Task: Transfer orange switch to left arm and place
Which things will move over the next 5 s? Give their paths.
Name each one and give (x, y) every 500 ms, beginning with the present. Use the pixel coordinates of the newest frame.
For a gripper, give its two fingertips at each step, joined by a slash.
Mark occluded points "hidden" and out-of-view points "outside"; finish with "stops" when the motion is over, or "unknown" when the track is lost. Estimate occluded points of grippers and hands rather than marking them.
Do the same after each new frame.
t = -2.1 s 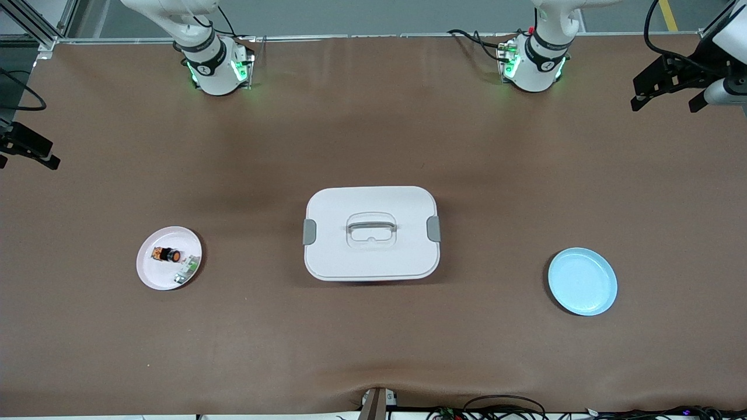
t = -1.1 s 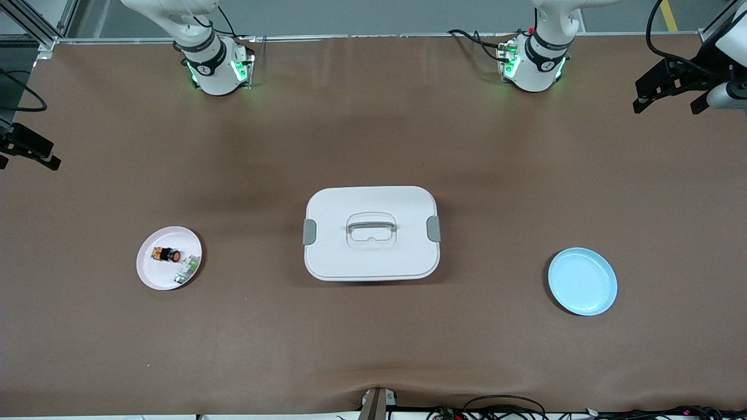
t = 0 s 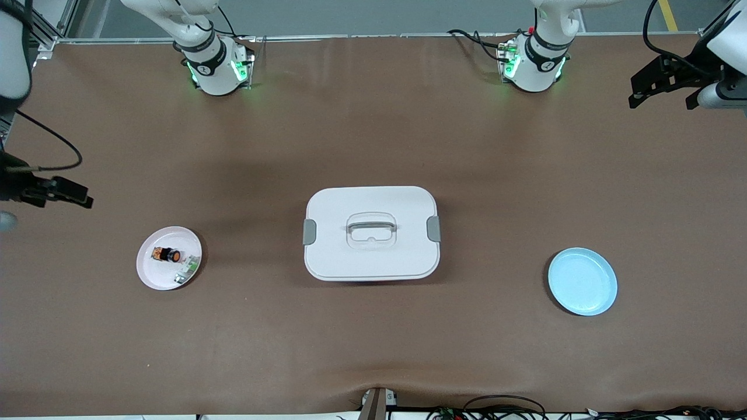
orange and black switch: (166, 254) (166, 254) (166, 254) (166, 254) (166, 254) (166, 254) (166, 254) (166, 254) (166, 254) (162, 249) (167, 235)
robot's right gripper: (46, 203)/(89, 204) (83, 234)/(120, 236) (105, 247)/(138, 250) (123, 253)/(152, 257) (131, 253)/(160, 258) (140, 254)/(168, 258) (148, 250)/(175, 254) (149, 250)/(176, 254) (155, 251)/(175, 255) (154, 247)/(175, 250) (141, 227)/(163, 229)

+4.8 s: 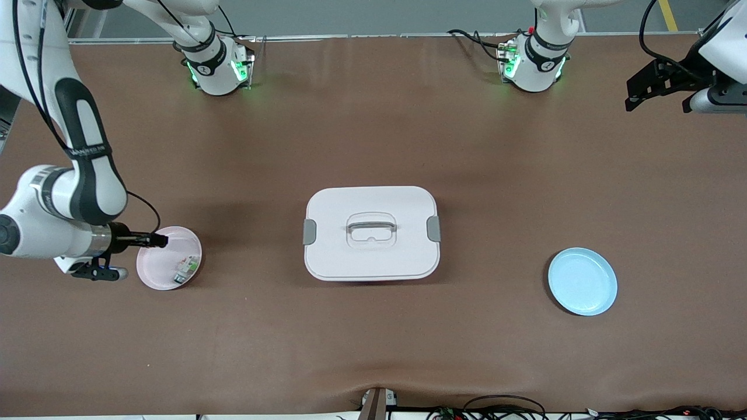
orange and black switch: (156, 240) (184, 227) (211, 213) (238, 200) (289, 196) (341, 192) (371, 188) (378, 188) stops
robot's left gripper: (629, 107)/(681, 108) (628, 112)/(680, 113) (624, 117)/(675, 119) (617, 120)/(666, 122) (600, 119)/(646, 125) (565, 115)/(609, 127) (530, 126)/(569, 142) (476, 142)/(515, 155) (437, 152)/(470, 160) (405, 165)/(436, 169) (388, 181)/(419, 184)
robot's right gripper: (143, 238)/(164, 239) (156, 218)/(178, 222) (189, 206)/(207, 216) (234, 191)/(249, 208) (287, 188)/(298, 212) (350, 182)/(357, 209) (376, 179)/(380, 208) (383, 180)/(387, 209) stops

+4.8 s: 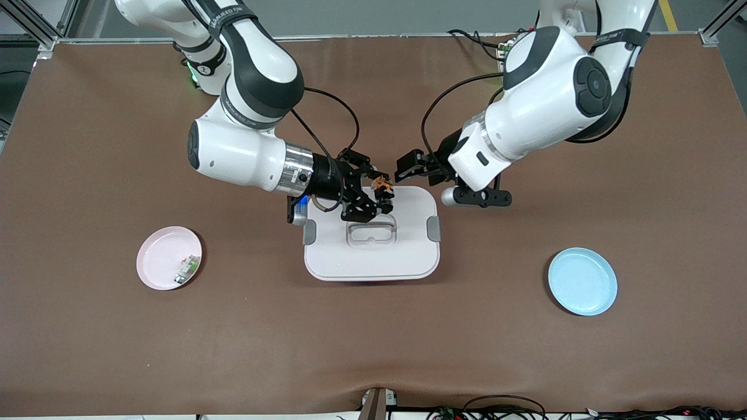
orange and black switch: (382, 188) (382, 188) (382, 188) (382, 188) (382, 190) (384, 194) (387, 199) (395, 206) (427, 220) (479, 232) (531, 240)
robot's left gripper: (397, 178)/(428, 181) (381, 178)/(412, 181) (376, 183)/(406, 186) (371, 184)/(398, 187) (373, 186)/(386, 188) (373, 186)/(386, 188) (375, 188)/(387, 189) (381, 193)/(394, 194) (416, 206)/(429, 208) (474, 214)/(486, 218) (531, 223)/(543, 230)
robot's right gripper: (387, 180)/(391, 209) (387, 180)/(391, 209) (387, 180)/(391, 209) (387, 180)/(391, 209) (387, 181)/(391, 210) (387, 181)/(391, 210) (385, 179)/(389, 214) (377, 182)/(380, 221) (338, 173)/(352, 206) (262, 172)/(295, 186) (199, 179)/(236, 184)

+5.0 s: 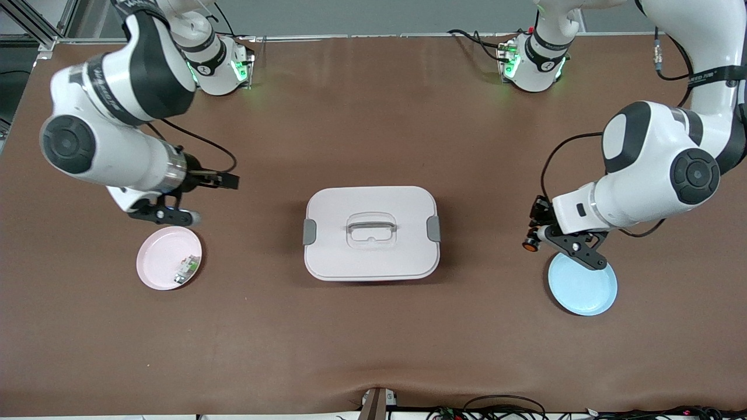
orange and black switch: (532, 240) (551, 253) (568, 264) (581, 271) (587, 275) stops
robot's left gripper: (533, 223)/(544, 230) (547, 232)/(557, 241) (576, 253)/(584, 264) (590, 262)/(596, 273) (596, 269)/(600, 280) (600, 271)/(603, 282) (596, 271)/(598, 282) (593, 272)/(596, 286) (588, 265)/(597, 298) (588, 248)/(607, 282) (599, 242)/(631, 271)
robot's right gripper: (196, 178)/(234, 184) (140, 169)/(178, 170) (93, 170)/(130, 170) (46, 170)/(88, 173) (19, 159)/(63, 162) (15, 157)/(61, 160) (16, 150)/(62, 154) (19, 139)/(66, 143) (16, 144)/(63, 148) stops

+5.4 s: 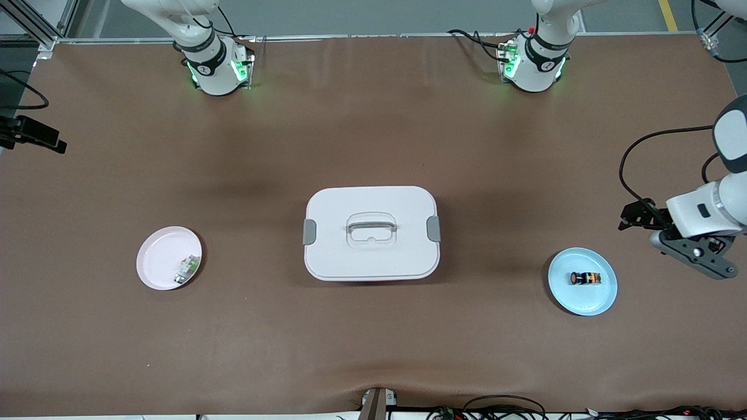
robot's left gripper: (622, 227)/(662, 249) (622, 218)/(665, 226) (621, 198)/(666, 197) (650, 193)/(699, 194) (646, 148)/(695, 147) (623, 131)/(671, 128) (639, 124)/(689, 120) (639, 119)/(689, 116) (637, 123)/(688, 123) (641, 128)/(693, 127) (636, 132)/(688, 131)

